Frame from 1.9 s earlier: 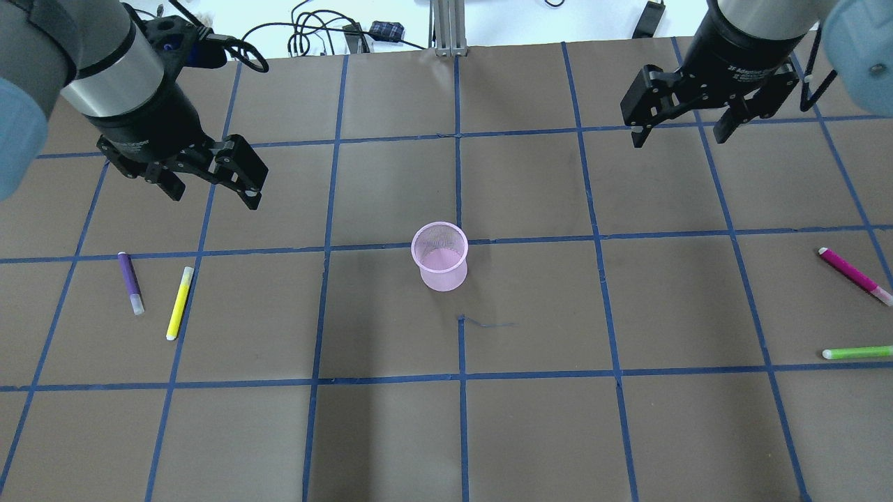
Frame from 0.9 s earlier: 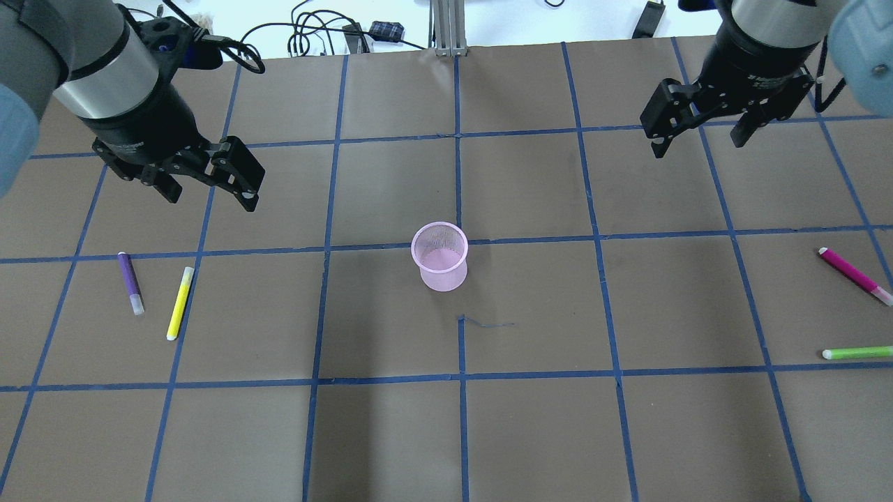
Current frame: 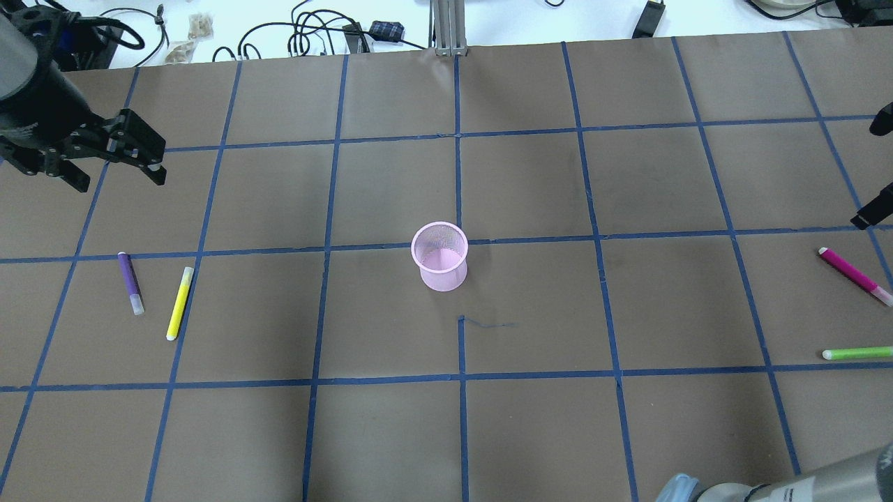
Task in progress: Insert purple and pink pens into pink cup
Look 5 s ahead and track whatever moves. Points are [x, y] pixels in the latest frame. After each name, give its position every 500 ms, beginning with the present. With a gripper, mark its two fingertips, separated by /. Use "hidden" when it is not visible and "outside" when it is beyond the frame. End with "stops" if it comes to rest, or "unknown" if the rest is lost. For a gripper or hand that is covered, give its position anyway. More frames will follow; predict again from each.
purple pen: [131, 283] [131, 283] [131, 283] [131, 283] [131, 283] [131, 283] [131, 283] [124, 269] [117, 241] [127, 213] [155, 196]
pink pen: [855, 276] [855, 276] [855, 276] [858, 268] [865, 240] [729, 177] [540, 173] hidden hidden hidden [434, 248]
robot's left gripper: [91, 187]/[161, 180] [38, 200]/[103, 183] [25, 229]/[82, 207] [64, 252]/[113, 229] [89, 264]/[132, 242] [106, 270]/[136, 254] [116, 269]/[137, 259] [118, 258]/[126, 254] [103, 216]/[112, 212] [117, 187]/[127, 183] [140, 174]/[149, 170]
robot's right gripper: [860, 222]/outside [836, 246]/[867, 216] [825, 268]/[848, 242] [831, 262]/[840, 251] [839, 227]/[844, 221] [703, 154]/[710, 148] [490, 138]/[500, 133] [408, 153]/[418, 148] [411, 172]/[422, 168] [418, 182]/[428, 179] [411, 196]/[439, 187]

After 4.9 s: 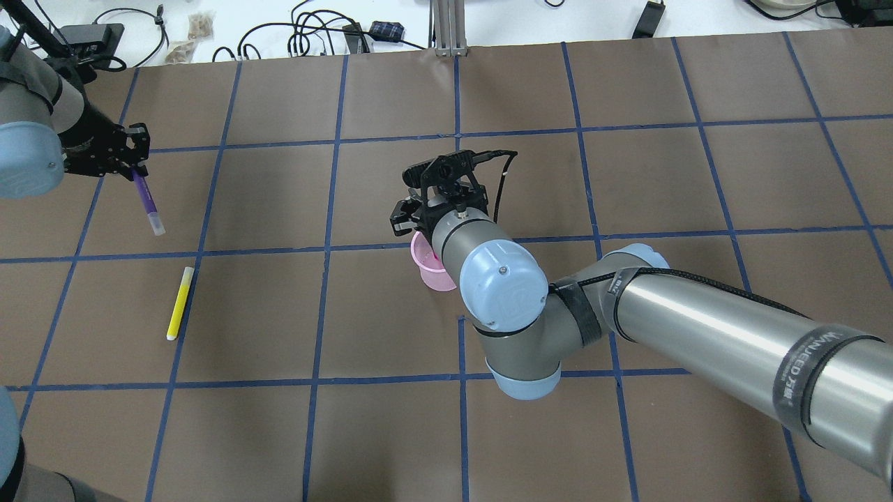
purple pen: [147, 201] [175, 184] [267, 181] [365, 180] [405, 196] [427, 218] hidden hidden hidden [455, 250] [455, 250]
robot's left gripper: [135, 177]/[145, 173] [158, 159]/[168, 155] [251, 126]/[260, 121] [355, 135]/[366, 132] [411, 161]/[422, 158] [413, 187]/[423, 184] [422, 195]/[432, 192] [428, 207]/[438, 205] [426, 211]/[463, 204] [391, 179]/[450, 179] [293, 167]/[355, 165]
robot's right gripper: [416, 191]/[431, 186] [416, 190]/[470, 174] [494, 150]/[550, 132] [597, 134]/[657, 113] [650, 134]/[716, 108] [638, 135]/[712, 123] [629, 129]/[704, 128] stops

